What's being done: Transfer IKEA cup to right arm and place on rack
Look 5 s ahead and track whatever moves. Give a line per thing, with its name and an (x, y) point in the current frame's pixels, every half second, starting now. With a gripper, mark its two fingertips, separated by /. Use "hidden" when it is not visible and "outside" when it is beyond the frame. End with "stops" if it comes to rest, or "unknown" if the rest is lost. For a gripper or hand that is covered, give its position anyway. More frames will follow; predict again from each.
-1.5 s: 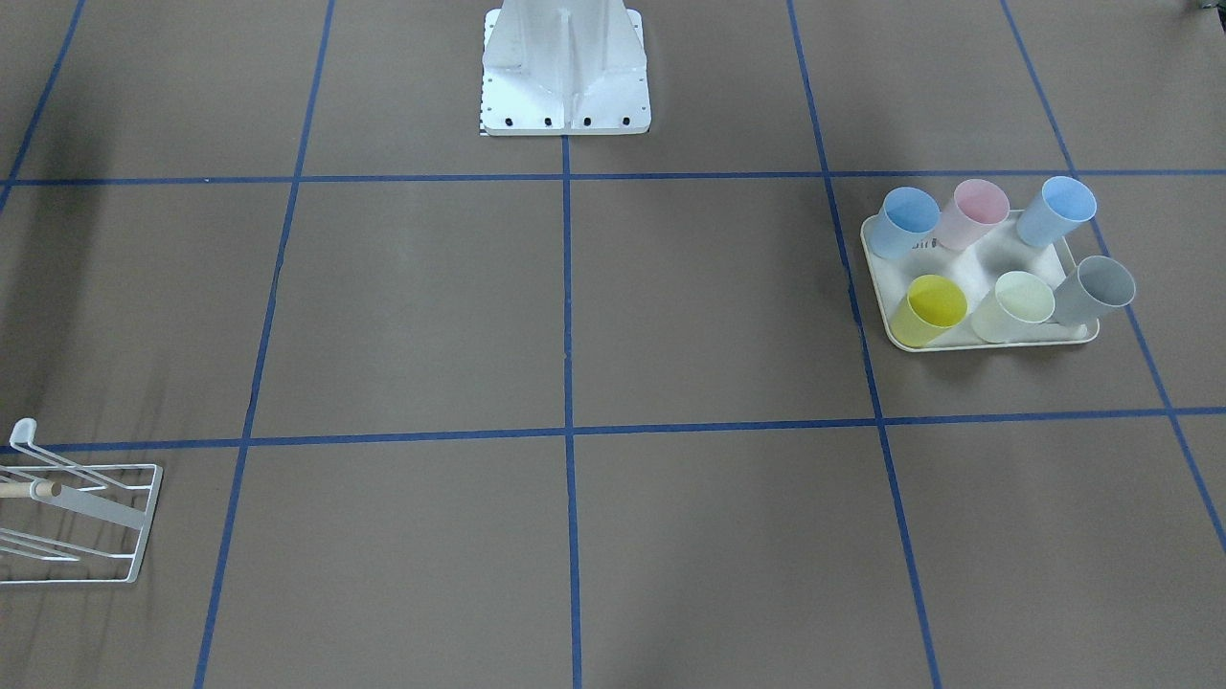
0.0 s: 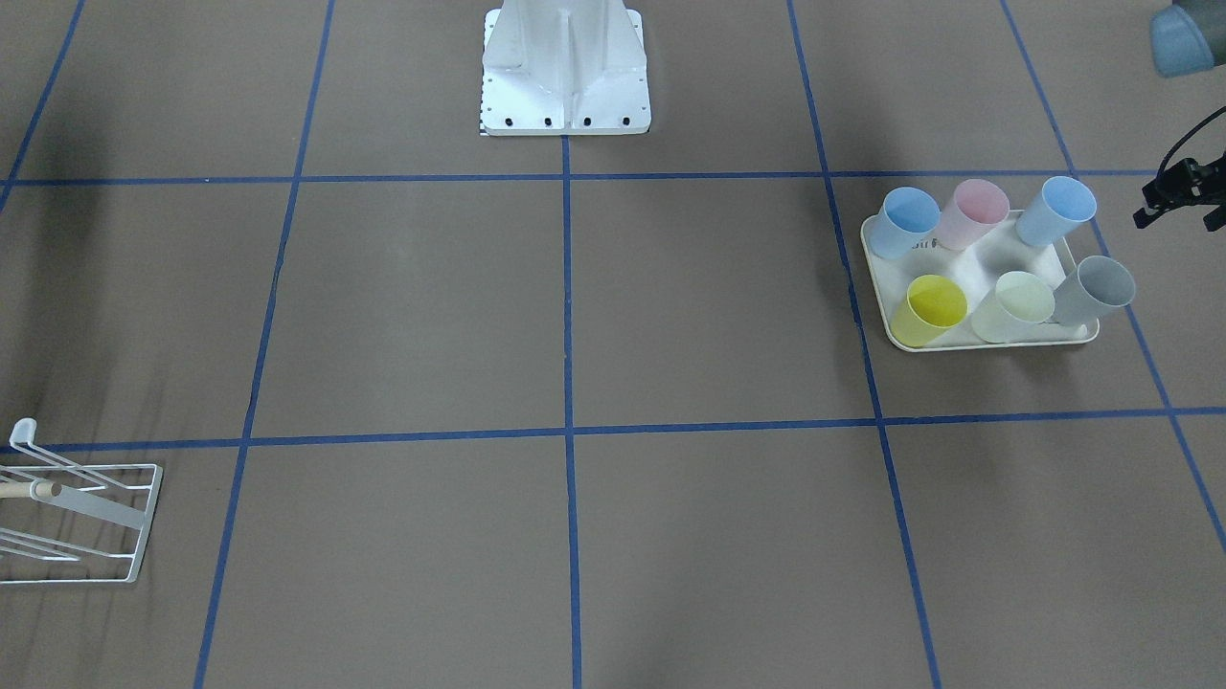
grey cup: (1094, 291) (1094, 291) (1094, 291) (1095, 290) (1108, 283) (1121, 276) (1115, 270) (1016, 270) (918, 270) (782, 261) (640, 250)
robot's left gripper: (1203, 226)/(1138, 223) (1189, 256)/(1127, 253) (1182, 274)/(1121, 272) (1166, 279)/(1108, 276) (1143, 288)/(1103, 286) (1112, 280)/(1110, 280) (1167, 267)/(1165, 267) (1148, 263)/(1146, 263) (964, 256)/(963, 256) (675, 265)/(673, 266) (559, 249)/(558, 248)
robot's right gripper: outside outside outside outside outside outside outside outside outside (126, 283)/(58, 305) (278, 273)/(222, 290)

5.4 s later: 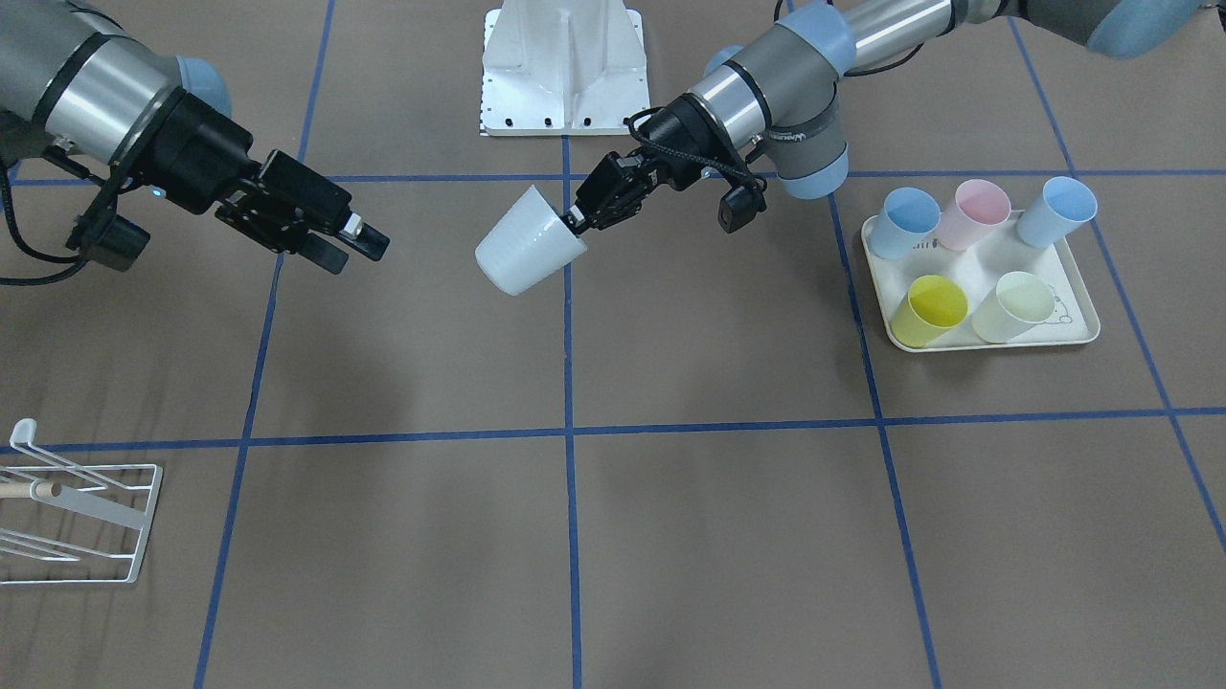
grey cup: (529, 241) (526, 235) (523, 229) (521, 224) (517, 220) (516, 217) (519, 214) (489, 225) (341, 273) (141, 329) (19, 364)
robot's left gripper: (552, 240)/(551, 240) (546, 234)/(545, 233) (546, 230)/(545, 229) (541, 226)/(540, 225) (536, 222)/(536, 221) (536, 218)/(535, 217) (539, 220)/(534, 207) (557, 223)/(545, 191) (563, 231)/(551, 199) (563, 237)/(549, 206) (565, 243)/(549, 213)
robot's right gripper: (381, 252)/(343, 266) (439, 241)/(420, 248) (475, 238)/(464, 237) (490, 236)/(479, 233) (513, 235)/(502, 231) (516, 240)/(505, 235) (519, 237)/(511, 233) (506, 240)/(500, 236) (316, 307)/(318, 304) (87, 368)/(70, 371) outside

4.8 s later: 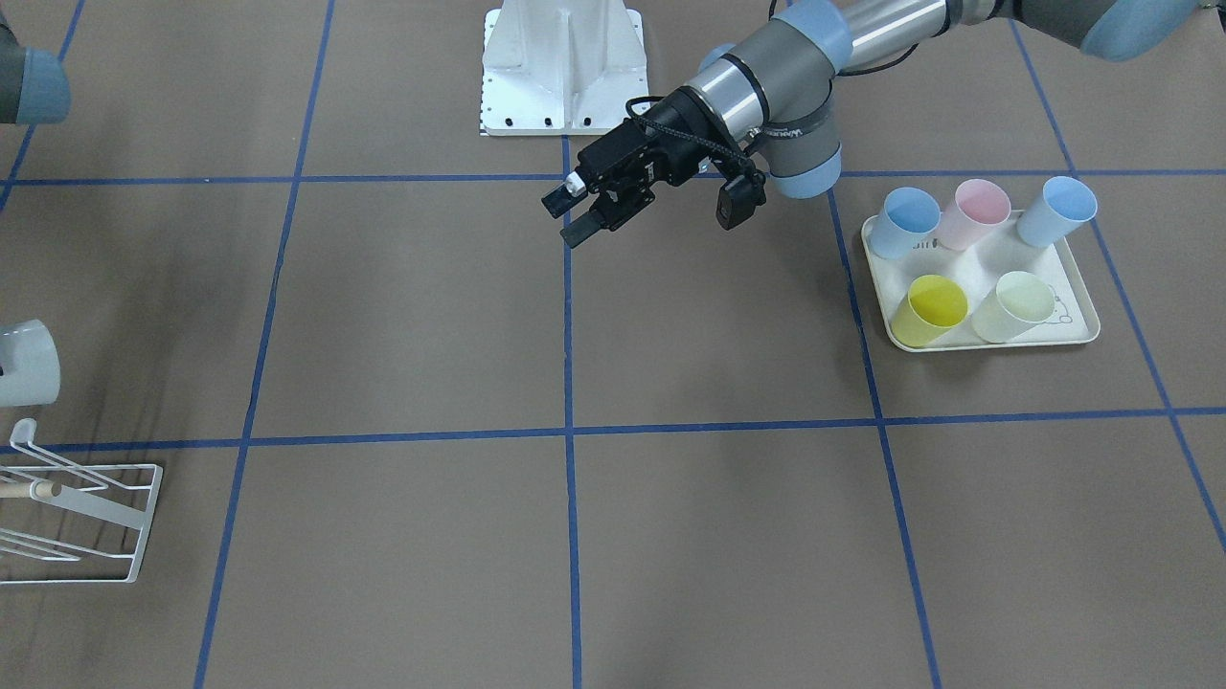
robot's left gripper: (564, 241)/(548, 211) (566, 245)/(549, 215) (568, 246)/(552, 216) (570, 246)/(553, 216) (576, 246)/(561, 217) (578, 246)/(563, 216) (632, 279)/(613, 242) (824, 370)/(774, 343) (1070, 357)/(994, 341) (1134, 256)/(1062, 246) (1141, 205)/(1074, 199)
robot's right gripper: outside outside outside outside outside outside outside outside (27, 381)/outside (95, 368)/(40, 377) (140, 363)/(88, 373)

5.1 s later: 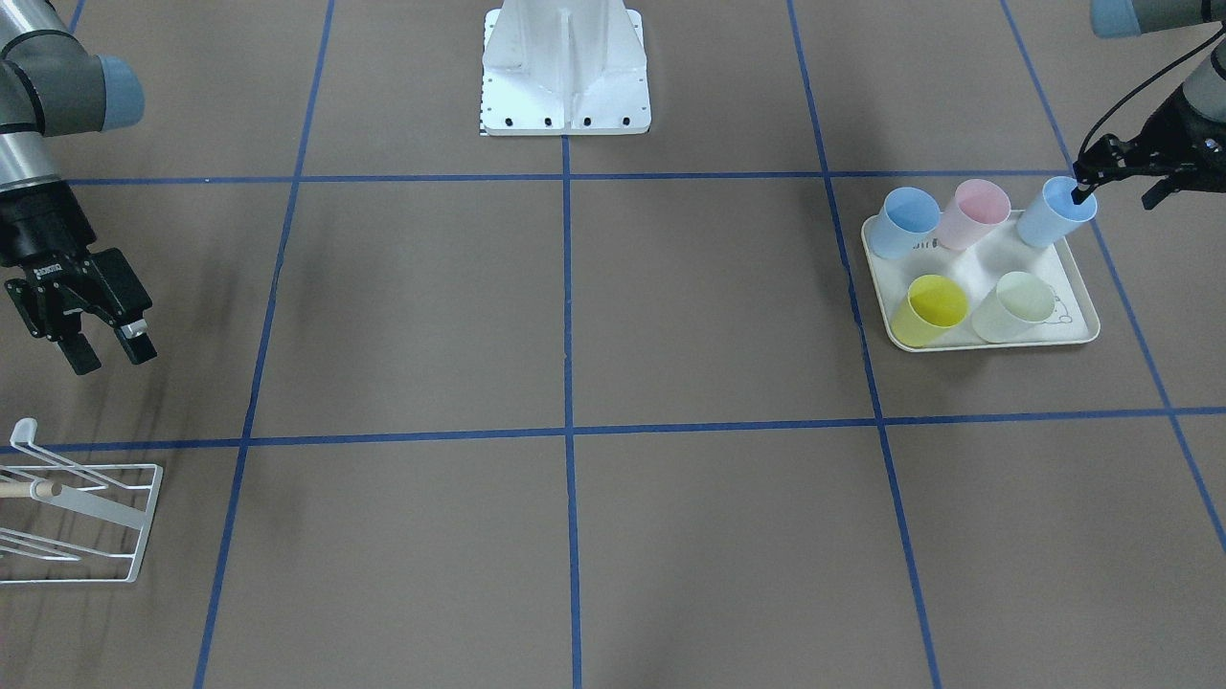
light blue cup: (1055, 211) (1055, 211) (1053, 209) (1050, 206) (1065, 202) (1068, 200) (1010, 203) (848, 203) (709, 185) (620, 142) (538, 103)
robot's left gripper: (1142, 205)/(1076, 200) (1124, 214)/(1064, 210) (1103, 209)/(1051, 204) (1079, 209)/(1064, 207) (1103, 196)/(1102, 196) (1109, 200)/(1108, 199) (1039, 195)/(1038, 195) (884, 193)/(883, 192) (716, 199)/(715, 198) (621, 166)/(621, 165) (557, 109)/(557, 108)
robot's right gripper: (144, 363)/(92, 373) (151, 362)/(98, 372) (156, 360)/(103, 370) (158, 359)/(105, 370) (165, 357)/(113, 368) (182, 352)/(129, 365) (231, 309)/(184, 329) (322, 211)/(289, 245) (376, 131)/(365, 174) (408, 91)/(411, 131) (433, 89)/(441, 125)

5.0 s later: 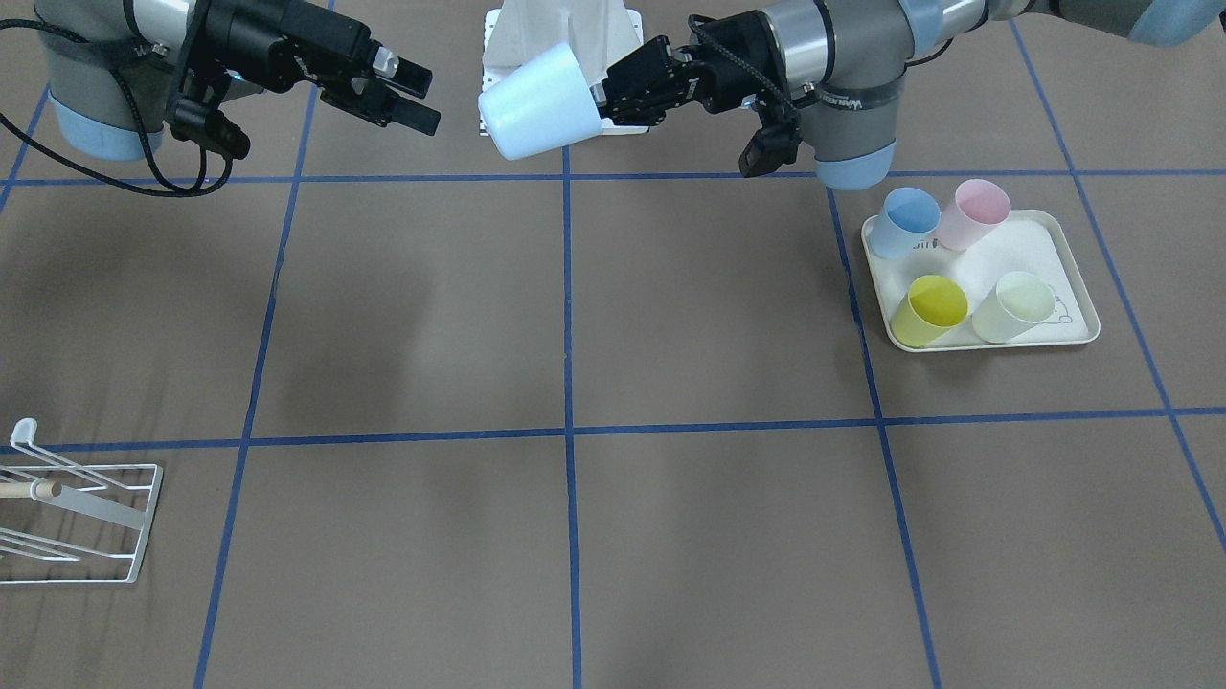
light blue cup: (540, 103) (517, 98) (494, 93) (485, 88) (483, 83) (472, 88) (461, 95) (387, 168) (269, 288) (175, 323) (84, 343)
robot's left gripper: (561, 113)/(561, 112) (526, 102)/(526, 101) (513, 106)/(513, 105) (508, 100)/(508, 99) (507, 96)/(507, 95) (504, 96)/(504, 93) (544, 125)/(535, 87) (606, 167)/(597, 120) (621, 201)/(607, 156) (628, 233)/(610, 194) (631, 255)/(611, 222)
robot's right gripper: (432, 87)/(439, 124) (446, 96)/(455, 129) (456, 92)/(465, 124) (460, 95)/(470, 124) (463, 101)/(474, 127) (475, 92)/(483, 112) (463, 93)/(473, 115) (389, 179)/(396, 205) (260, 291)/(243, 315) (140, 365)/(89, 379) (66, 354)/outside

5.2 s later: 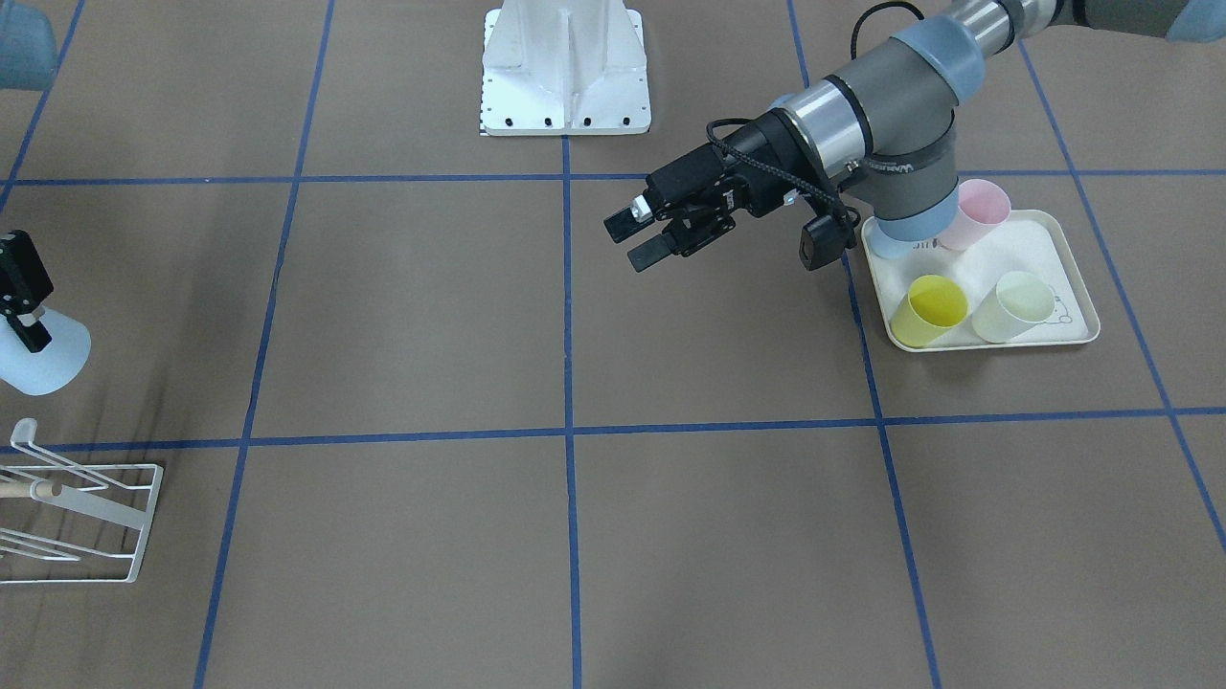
light blue cup: (40, 352) (13, 372) (0, 393) (0, 408) hidden hidden hidden (12, 452) stops
robot's left gripper: (631, 263)/(610, 233) (629, 267)/(607, 239) (628, 268)/(607, 239) (626, 267)/(605, 238) (625, 266)/(603, 237) (632, 270)/(608, 238) (739, 313)/(702, 279) (921, 317)/(879, 285) (1035, 331)/(985, 305) (1099, 330)/(1036, 315) (1095, 306)/(1032, 298)
robot's right gripper: (40, 348)/outside outside outside outside outside outside outside (62, 401)/outside (100, 390)/(22, 387) (117, 383)/(41, 380) (124, 380)/(49, 377)

